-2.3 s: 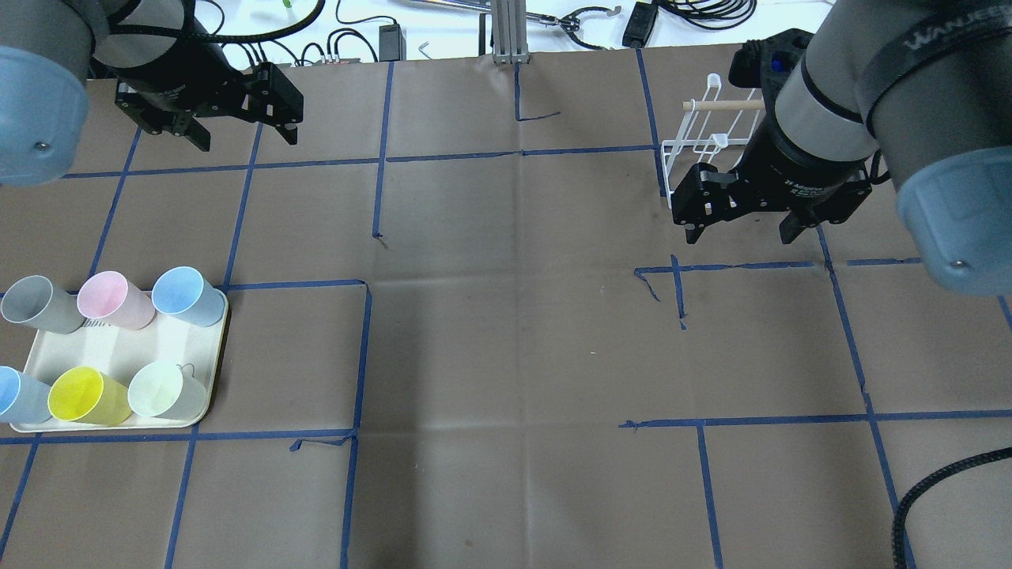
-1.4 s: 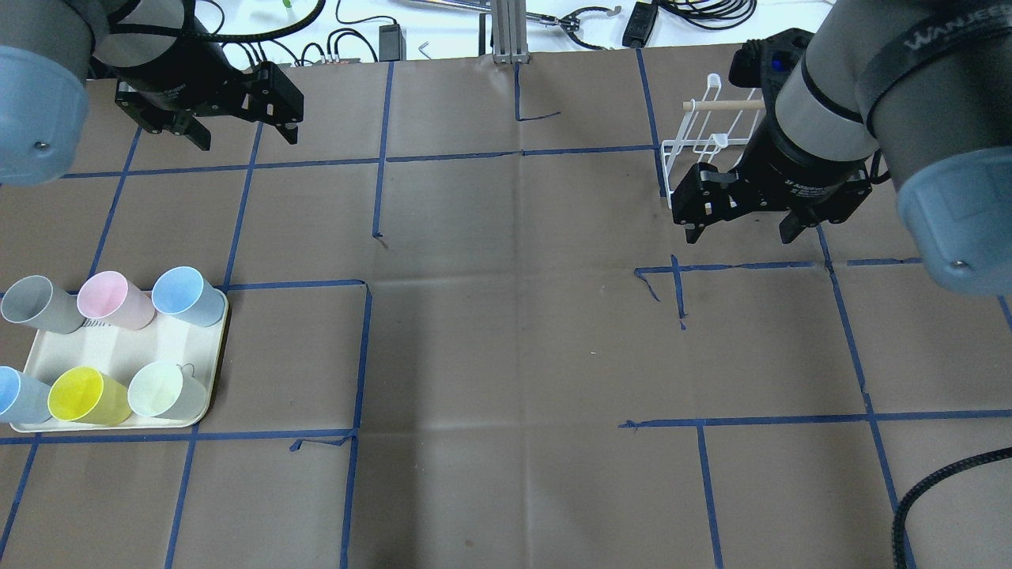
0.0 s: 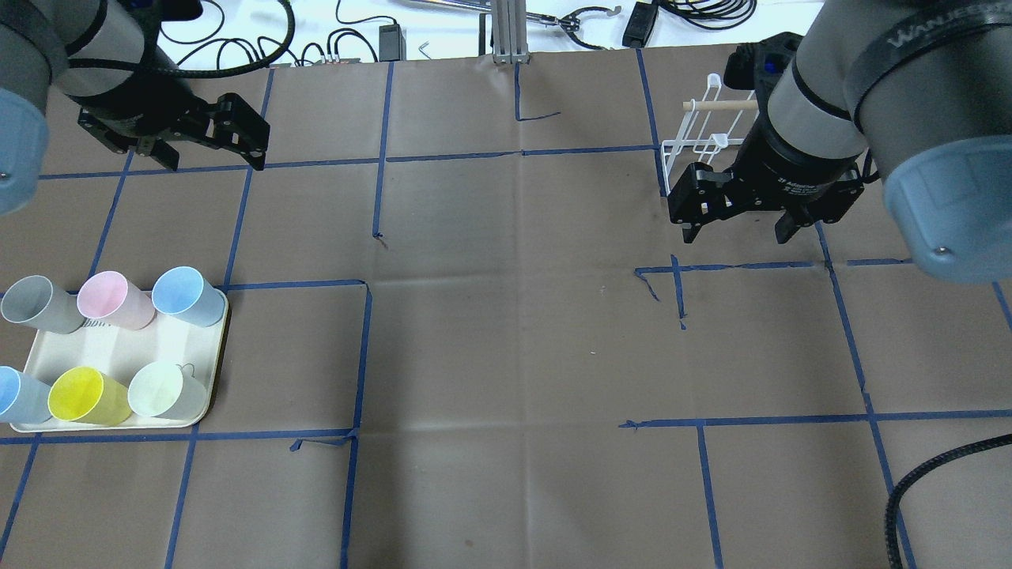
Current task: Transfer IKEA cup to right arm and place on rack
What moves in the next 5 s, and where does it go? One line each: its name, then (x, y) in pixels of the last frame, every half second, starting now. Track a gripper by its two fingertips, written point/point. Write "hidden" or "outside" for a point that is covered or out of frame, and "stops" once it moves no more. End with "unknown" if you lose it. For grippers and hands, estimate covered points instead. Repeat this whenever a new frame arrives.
light blue cup: (188, 297) (188, 297) (188, 297) (188, 297) (188, 297) (188, 297) (188, 297) (188, 299) (187, 300) (170, 290) (150, 250)
robot's left gripper: (178, 166)/(257, 165) (102, 193)/(182, 192) (80, 221)/(156, 218) (117, 243)/(185, 239) (152, 273)/(213, 268) (170, 289)/(227, 284) (174, 294)/(230, 289) (179, 296)/(226, 292) (200, 296)/(212, 295) (193, 286)/(194, 286) (145, 244)/(146, 244)
robot's right gripper: (689, 236)/(773, 237) (689, 236)/(773, 237) (688, 237)/(772, 238) (688, 238)/(772, 239) (688, 238)/(772, 239) (689, 236)/(773, 237) (689, 234)/(773, 235) (688, 237)/(772, 239) (685, 238)/(768, 240) (682, 235)/(763, 237) (623, 202)/(697, 220)

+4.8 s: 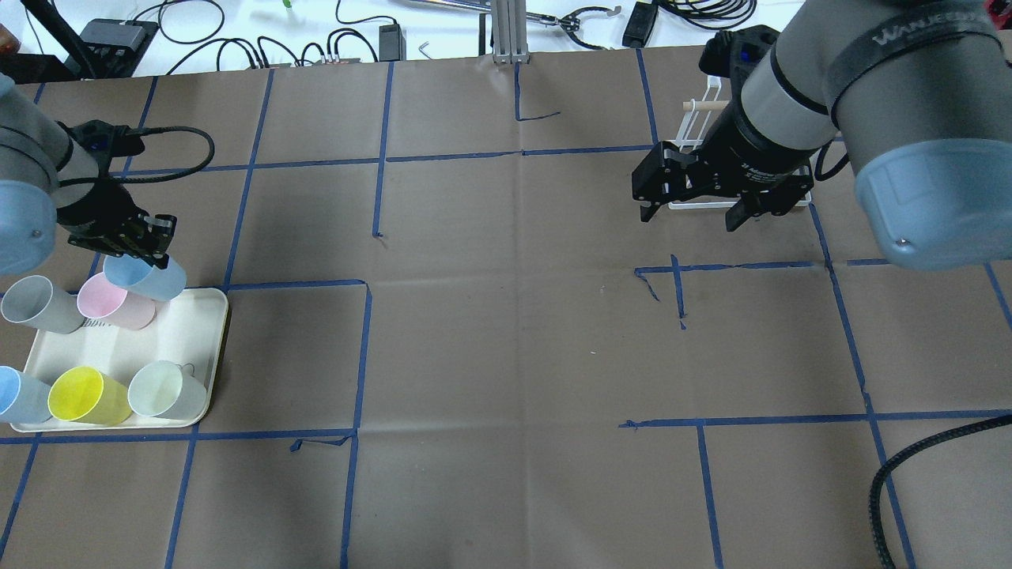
light blue cup: (145, 273) (159, 201) (172, 129) (195, 62) (270, 27) (345, 52) (415, 78) (460, 101) (470, 111) stops
robot's left gripper: (163, 264)/(165, 264) (117, 192)/(118, 192) (138, 122)/(139, 122) (200, 47)/(201, 47) (271, 34)/(272, 34) (347, 71)/(347, 71) (415, 101)/(416, 101) (459, 126)/(460, 127) (468, 137)/(469, 138) stops
robot's right gripper: (646, 215)/(723, 224) (587, 179)/(653, 211) (566, 164)/(614, 218) (547, 186)/(580, 246) (542, 178)/(572, 235) (541, 154)/(570, 208) (537, 156)/(564, 212) (540, 145)/(560, 206) (538, 115)/(552, 179) (514, 92)/(529, 156) (499, 86)/(513, 151)

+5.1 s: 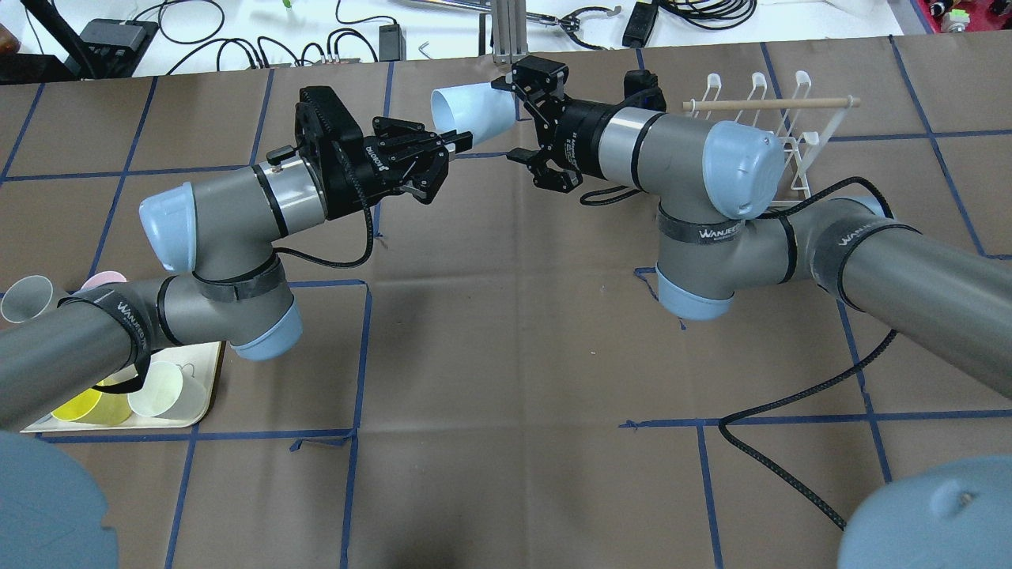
light blue cup: (473, 112) (473, 112) (473, 112) (473, 112) (473, 114) (471, 117) (471, 117) (471, 113) (507, 87) (563, 57) (636, 35)
robot's left gripper: (470, 136)/(471, 137) (470, 136)/(470, 136) (470, 135)/(470, 136) (470, 135)/(470, 136) (469, 134)/(470, 135) (467, 131)/(469, 133) (452, 115)/(476, 141) (429, 105)/(468, 146) (356, 87)/(397, 126) (299, 47)/(345, 72) (266, 35)/(324, 42)
robot's right gripper: (497, 85)/(510, 150) (487, 74)/(500, 139) (482, 74)/(495, 139) (471, 80)/(486, 145) (469, 82)/(483, 140) (467, 88)/(479, 136) (468, 87)/(479, 136) (468, 84)/(479, 133) (491, 55)/(504, 103) (557, 28)/(584, 60) (626, 2)/(667, 11)

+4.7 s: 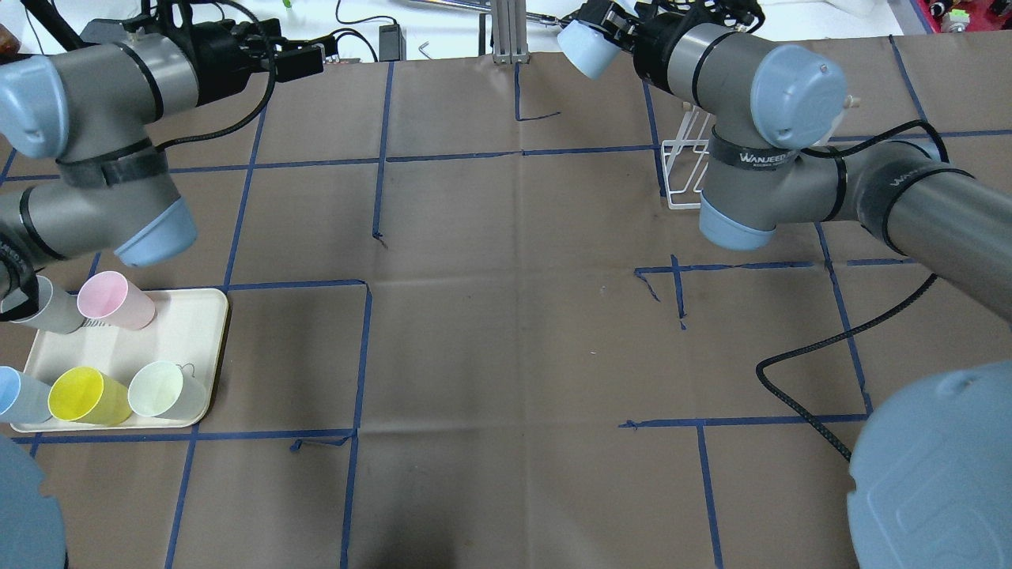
light blue cup: (591, 44) (665, 29) (691, 33) (709, 40) (727, 48) (716, 73) (705, 98) stops
robot's left gripper: (282, 28)/(333, 44) (259, 59)/(321, 63) (223, 138)/(296, 136) (199, 177)/(279, 170) (206, 184)/(287, 174) (193, 214)/(275, 204) (111, 317)/(190, 309) (75, 352)/(150, 348) (92, 347)/(160, 346) (131, 362)/(192, 362) (154, 380)/(212, 379)
robot's right gripper: (583, 14)/(616, 38) outside/(696, 2) (683, 7)/outside (707, 26)/(750, 18) (706, 39)/(748, 31) (699, 56)/(740, 49) (688, 63)/(733, 56) (685, 56)/(742, 49) (692, 18)/(753, 9) (638, 14)/(700, 10) (599, 24)/(643, 68)

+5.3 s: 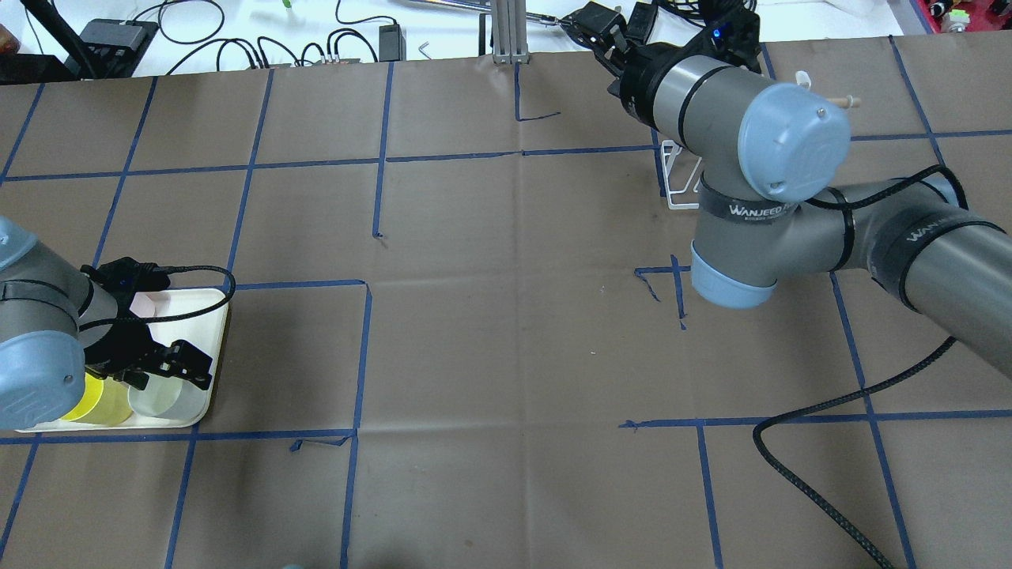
white cup: (168, 390) (166, 393) (153, 385) (131, 369) (69, 296) (103, 215) (173, 132) (244, 49) (314, 37) (383, 73) (425, 92)
robot's left gripper: (150, 385)/(208, 384) (160, 391)/(202, 390) (181, 391)/(183, 391) (152, 366)/(154, 366) (76, 292)/(78, 292) (107, 203)/(108, 203) (171, 93)/(172, 93) (231, 30)/(232, 30) (314, 40)/(315, 41) (383, 100)/(384, 101) (426, 119)/(427, 120)
robot's right gripper: (577, 27)/(612, 83) (547, 34)/(568, 100) (546, 33)/(564, 102) (546, 36)/(564, 104) (546, 36)/(564, 104) (546, 37)/(564, 105) (541, 37)/(559, 105) (534, 42)/(553, 110) (533, 48)/(552, 115) (531, 68)/(548, 134) (521, 73)/(531, 143)

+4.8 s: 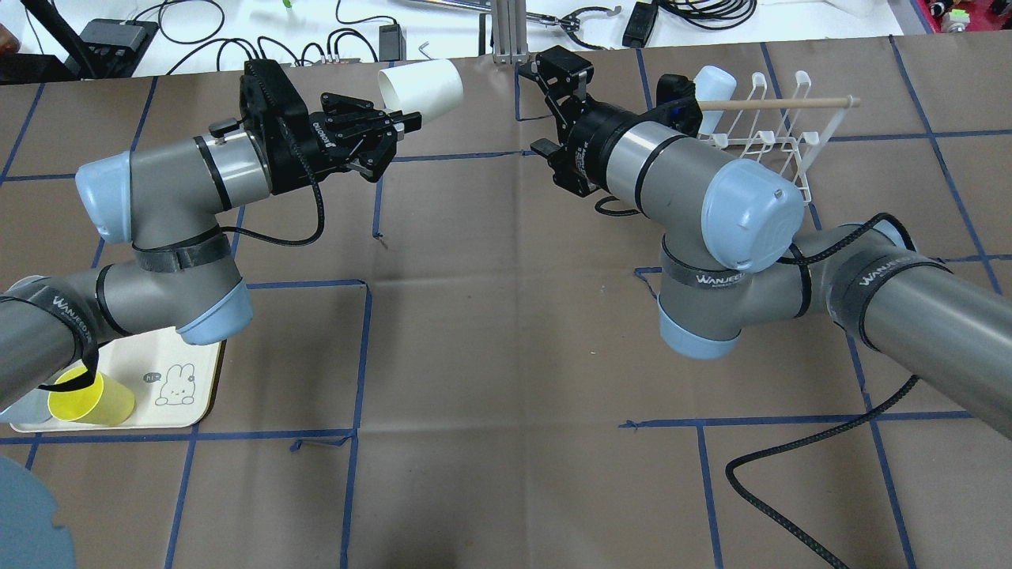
white cup: (422, 90) (432, 96) (442, 102) (451, 107) (451, 107) (449, 106) (447, 105) (446, 102) (450, 100) (458, 98) (465, 96)
robot's left gripper: (419, 116)/(420, 118) (433, 125)/(434, 126) (446, 134)/(446, 136) (448, 134)/(448, 135) (447, 133)/(448, 134) (447, 132)/(448, 133) (446, 130)/(447, 131) (444, 127)/(447, 131) (439, 119)/(449, 133) (403, 101)/(438, 145) (315, 76)/(353, 117)
robot's right gripper: (526, 71)/(537, 140) (497, 76)/(509, 145) (472, 66)/(484, 135) (469, 65)/(480, 134) (465, 64)/(477, 132) (453, 65)/(466, 133) (451, 61)/(464, 127) (449, 69)/(458, 117) (449, 69)/(458, 117) (448, 68)/(457, 116) (472, 56)/(484, 103)

